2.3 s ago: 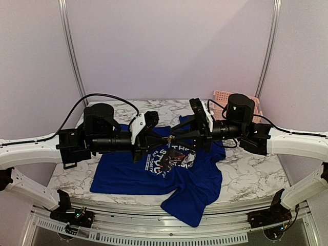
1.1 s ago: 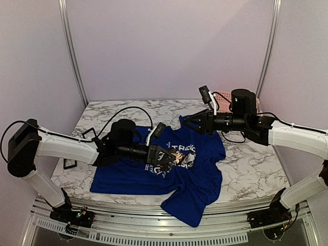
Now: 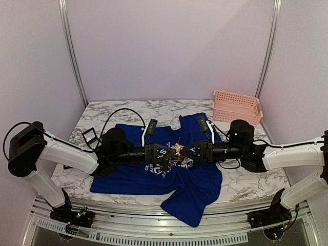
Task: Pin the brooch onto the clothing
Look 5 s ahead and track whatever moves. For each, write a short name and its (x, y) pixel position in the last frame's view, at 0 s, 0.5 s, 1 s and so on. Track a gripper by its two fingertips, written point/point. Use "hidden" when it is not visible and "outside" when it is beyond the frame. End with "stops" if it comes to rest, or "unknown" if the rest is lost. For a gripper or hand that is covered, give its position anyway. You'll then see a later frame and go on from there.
gold brooch: (177, 149) (180, 151) (191, 157) (199, 165) (203, 171) (208, 164) (208, 157) (202, 164) (196, 173) (190, 182) (187, 184)
robot's left gripper: (175, 152)/(176, 152) (179, 153)/(180, 153) (178, 156)/(181, 162) (136, 150)/(141, 160) (121, 150)/(124, 161) (110, 147)/(113, 158) (146, 150)/(147, 164) (176, 169)/(175, 178) (179, 169)/(179, 175) (179, 171)/(179, 171) (179, 171)/(179, 171)
robot's right gripper: (180, 152)/(181, 151) (180, 151)/(180, 151) (190, 155)/(190, 155) (199, 163)/(199, 163) (206, 172)/(206, 172) (211, 161)/(211, 161) (209, 156)/(209, 156) (201, 165)/(201, 165) (195, 175)/(195, 176) (191, 181)/(191, 181) (187, 183)/(187, 183)

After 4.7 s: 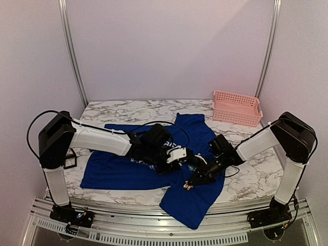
gold brooch: (188, 186) (186, 183) (185, 181) (185, 181) (185, 178) (184, 176) (184, 175) (184, 174) (183, 172) stops
robot's left gripper: (180, 169)/(180, 170) (179, 171)/(179, 171) (179, 171)/(179, 171) (179, 171)/(179, 171) (179, 173)/(179, 173) (181, 171)/(181, 171) (181, 173)/(181, 173) (181, 174)/(181, 174) (178, 172)/(179, 178) (177, 166)/(176, 174) (179, 158)/(179, 158)
robot's right gripper: (189, 184)/(189, 185) (186, 182)/(186, 182) (186, 180)/(186, 180) (187, 180)/(187, 180) (186, 177)/(186, 177) (186, 175)/(186, 175) (185, 173)/(185, 173) (185, 172)/(185, 172) (184, 169)/(184, 169) stops

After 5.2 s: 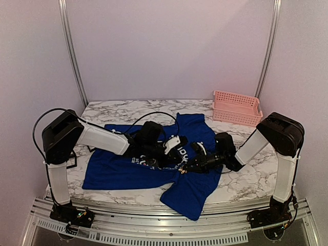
robot's left gripper: (181, 161)/(181, 161) (180, 165)/(180, 166) (177, 162)/(178, 165) (174, 157)/(177, 159) (180, 161)/(182, 162) (180, 167)/(182, 168) (181, 167)/(182, 168) (182, 167)/(183, 168) (182, 167)/(184, 168) (182, 159)/(183, 162) (182, 154)/(183, 156)

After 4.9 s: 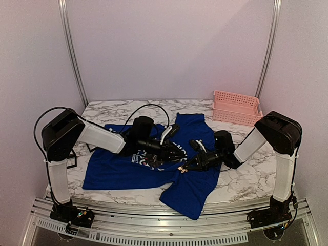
robot's left gripper: (183, 154)/(184, 156) (180, 160)/(180, 162) (180, 161)/(181, 162) (183, 163)/(183, 164) (183, 165)/(183, 167) (182, 169)/(182, 169) (180, 171)/(180, 172) (174, 168)/(174, 169) (180, 163)/(180, 163) (182, 161)/(182, 161) (183, 164)/(183, 164)

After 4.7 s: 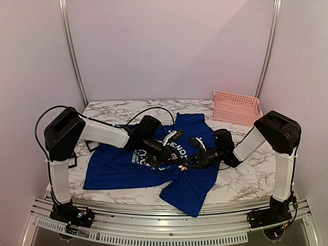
robot's left gripper: (182, 162)/(182, 162) (183, 166)/(183, 166) (184, 166)/(184, 166) (181, 158)/(182, 161) (172, 160)/(175, 162) (176, 163)/(179, 163) (179, 165)/(180, 165) (180, 164)/(180, 164) (179, 161)/(179, 161) stops
robot's right gripper: (184, 165)/(184, 165) (184, 165)/(184, 165) (184, 165)/(184, 165) (184, 165)/(184, 165) (184, 165)/(184, 165) (184, 165)/(184, 165) (184, 163)/(184, 164) (185, 164)/(185, 165) (186, 159)/(187, 160) (195, 162)/(196, 162) (180, 150)/(186, 147)

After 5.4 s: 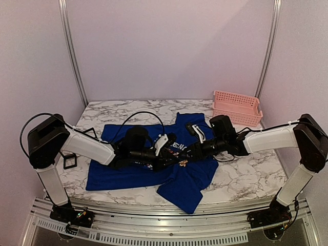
robot's right gripper: (178, 156)/(183, 153) (180, 162)/(183, 159) (180, 163)/(182, 159) (180, 161)/(182, 159) (181, 160)/(182, 159) (180, 161)/(181, 160) (182, 160)/(184, 158) (184, 159)/(185, 157) (184, 158)/(186, 156) (183, 158)/(186, 156) (183, 156)/(188, 153)

